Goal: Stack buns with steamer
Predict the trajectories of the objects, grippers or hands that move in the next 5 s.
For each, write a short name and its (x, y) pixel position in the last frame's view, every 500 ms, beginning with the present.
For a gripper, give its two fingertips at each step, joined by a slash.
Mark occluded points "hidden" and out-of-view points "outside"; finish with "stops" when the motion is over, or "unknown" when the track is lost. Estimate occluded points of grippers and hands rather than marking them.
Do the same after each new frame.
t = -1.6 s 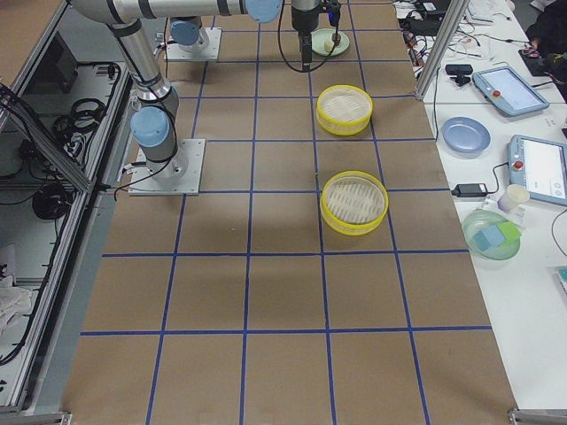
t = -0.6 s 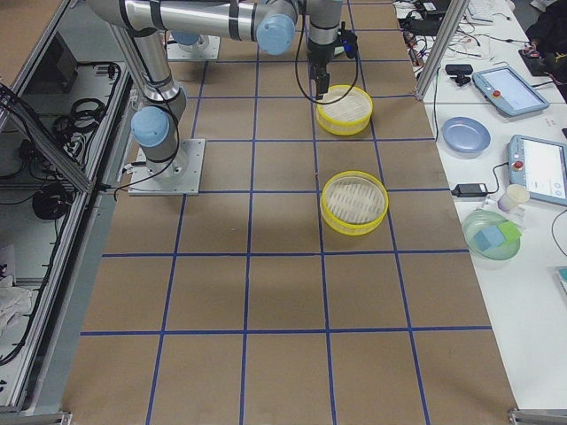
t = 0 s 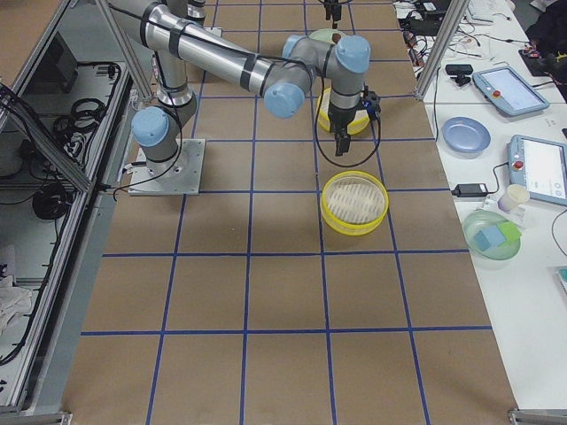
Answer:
yellow steamer tray: (353, 203) (353, 203) (353, 203) (353, 203) (353, 203) (351, 203) (351, 194) (353, 169) (356, 144) (357, 123) (354, 114)
white bun: hidden hidden hidden (334, 45) (345, 48) (347, 65) (342, 86) hidden hidden hidden hidden
right gripper: (339, 156)/(345, 149) (349, 188)/(352, 180) (359, 221)/(359, 211) (363, 237)/(362, 228) (361, 235)/(360, 229) (360, 233)/(360, 229) (360, 223)/(360, 219) (360, 197)/(360, 192) (359, 170)/(360, 166) (358, 147)/(358, 143) (353, 135)/(354, 131)
left gripper: (335, 28)/(330, 21) (334, 35)/(330, 29) (333, 42)/(330, 36) (337, 46)/(334, 41) (346, 48)/(343, 42) (347, 65)/(344, 59) (342, 78)/(340, 72) (343, 57)/(340, 51) (344, 36)/(341, 29) (344, 22)/(341, 15) (343, 29)/(340, 23)

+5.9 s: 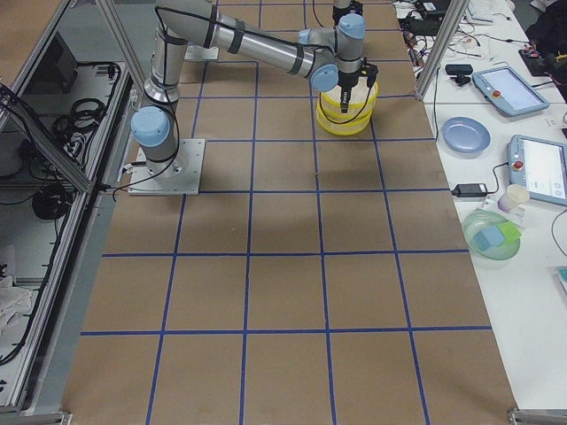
right gripper: (344, 112)/(345, 108) (344, 113)/(345, 109) (344, 115)/(345, 110) (343, 116)/(344, 110) (342, 115)/(343, 108) (341, 113)/(343, 105) (328, 92)/(330, 85) (319, 77)/(321, 71) (316, 70)/(317, 64) (313, 63)/(313, 56) (311, 58)/(311, 52)
left gripper: (340, 42)/(338, 36) (344, 39)/(341, 34) (347, 38)/(344, 33) (348, 43)/(346, 37) (346, 58)/(343, 52) (341, 80)/(339, 74) (350, 72)/(345, 65) outside outside outside outside

